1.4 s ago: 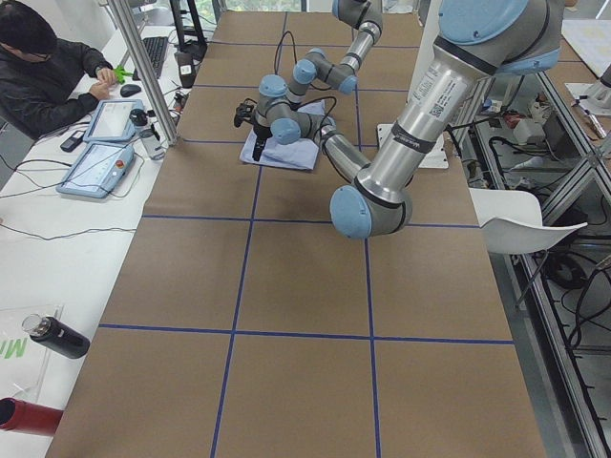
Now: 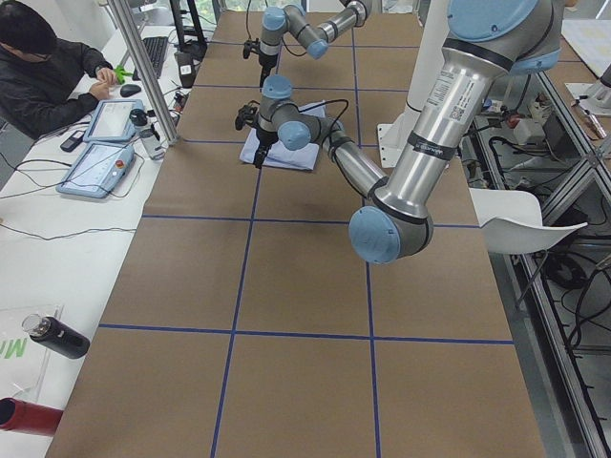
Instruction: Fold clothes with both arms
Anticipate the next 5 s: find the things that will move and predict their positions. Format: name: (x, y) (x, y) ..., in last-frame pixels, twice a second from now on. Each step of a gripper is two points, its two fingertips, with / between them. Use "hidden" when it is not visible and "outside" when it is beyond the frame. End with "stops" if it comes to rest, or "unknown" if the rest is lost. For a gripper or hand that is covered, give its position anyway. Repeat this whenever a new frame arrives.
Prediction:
robot's left gripper: (258, 168)/(268, 150) (240, 196)/(256, 179) (228, 244)/(249, 225) (245, 289)/(264, 264) (268, 315)/(282, 284) (275, 320)/(286, 288) (279, 321)/(288, 288) (288, 327)/(296, 294) stops
robot's right gripper: (264, 93)/(267, 80) (278, 51)/(277, 39) (296, 18)/(292, 9) (316, 7)/outside stops

